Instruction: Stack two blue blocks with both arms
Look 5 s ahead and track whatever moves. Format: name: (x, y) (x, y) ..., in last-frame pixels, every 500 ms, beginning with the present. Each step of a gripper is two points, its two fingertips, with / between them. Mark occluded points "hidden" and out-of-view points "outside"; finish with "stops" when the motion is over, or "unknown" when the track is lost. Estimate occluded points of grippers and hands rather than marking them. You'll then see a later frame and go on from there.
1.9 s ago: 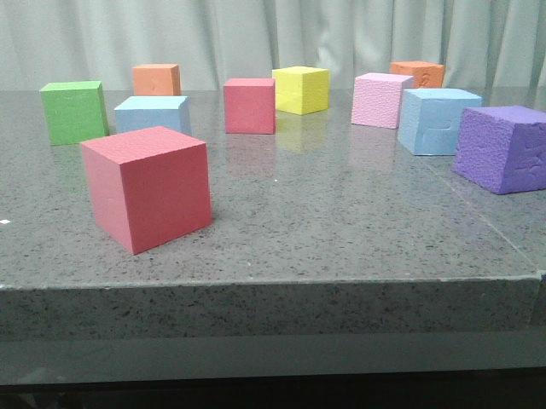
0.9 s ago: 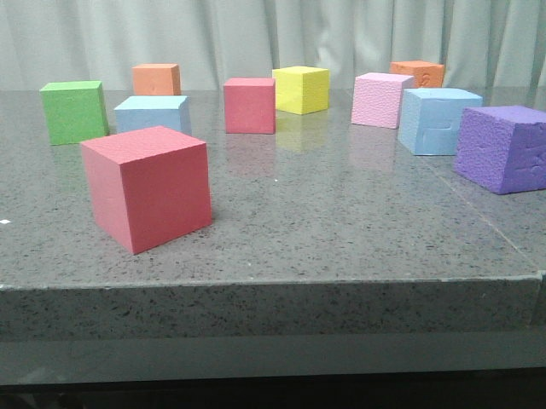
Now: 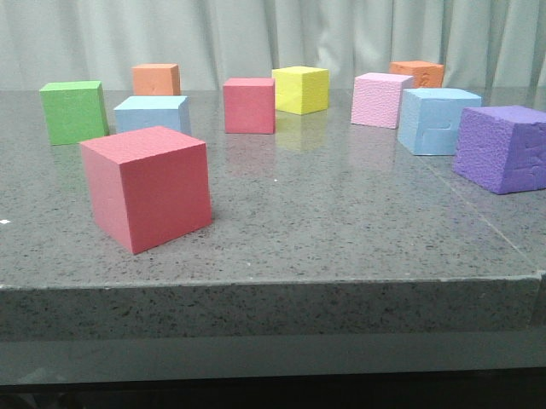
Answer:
light blue foam block: (438, 121) (438, 121) (438, 121) (438, 121) (438, 121) (438, 121) (438, 121) (438, 121) (438, 121) (438, 121) (406, 106)
right gripper: outside outside outside outside outside outside outside outside (402, 58)/(479, 64) (403, 100)/(473, 96) (373, 98)/(435, 85)

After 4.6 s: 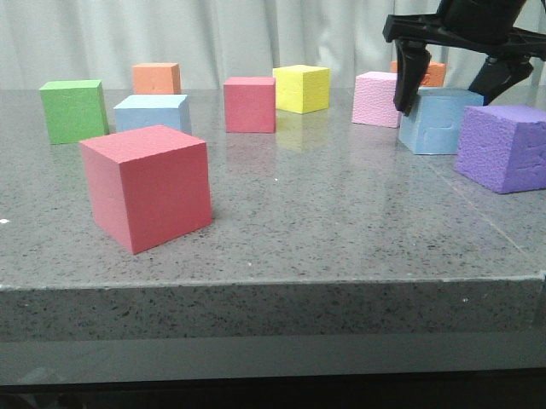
light blue foam block: (438, 121) (396, 101) (329, 115) (294, 136) stops
left gripper: outside outside outside outside outside outside outside outside outside (53, 14)/(148, 5) (83, 69)/(174, 61)
right gripper: (404, 112)/(472, 106) (364, 93)/(424, 79) (297, 108)/(356, 92) (256, 125)/(325, 118) (263, 67)/(316, 69) outside outside outside outside outside outside

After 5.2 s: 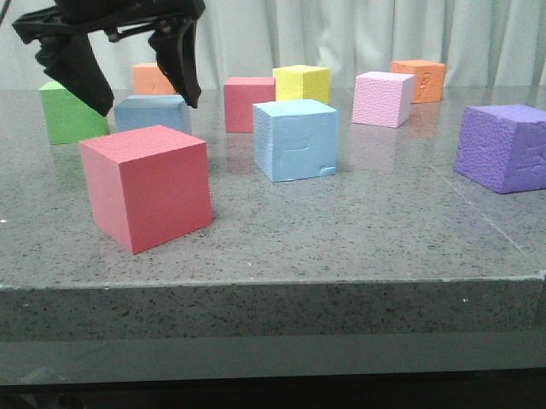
light blue foam block: (154, 128) (154, 128) (156, 126) (169, 48) (241, 34) (269, 48) (279, 62) (287, 74) (286, 74) stops
left gripper: (107, 112)/(195, 106) (119, 128)/(203, 121) (122, 123)/(194, 124) (132, 38)/(203, 39) (203, 22)/(279, 21) (232, 37)/(308, 35) (243, 54)/(318, 50) (252, 67)/(326, 63) (251, 65)/(329, 60) (249, 53)/(331, 42) (249, 56)/(330, 44)

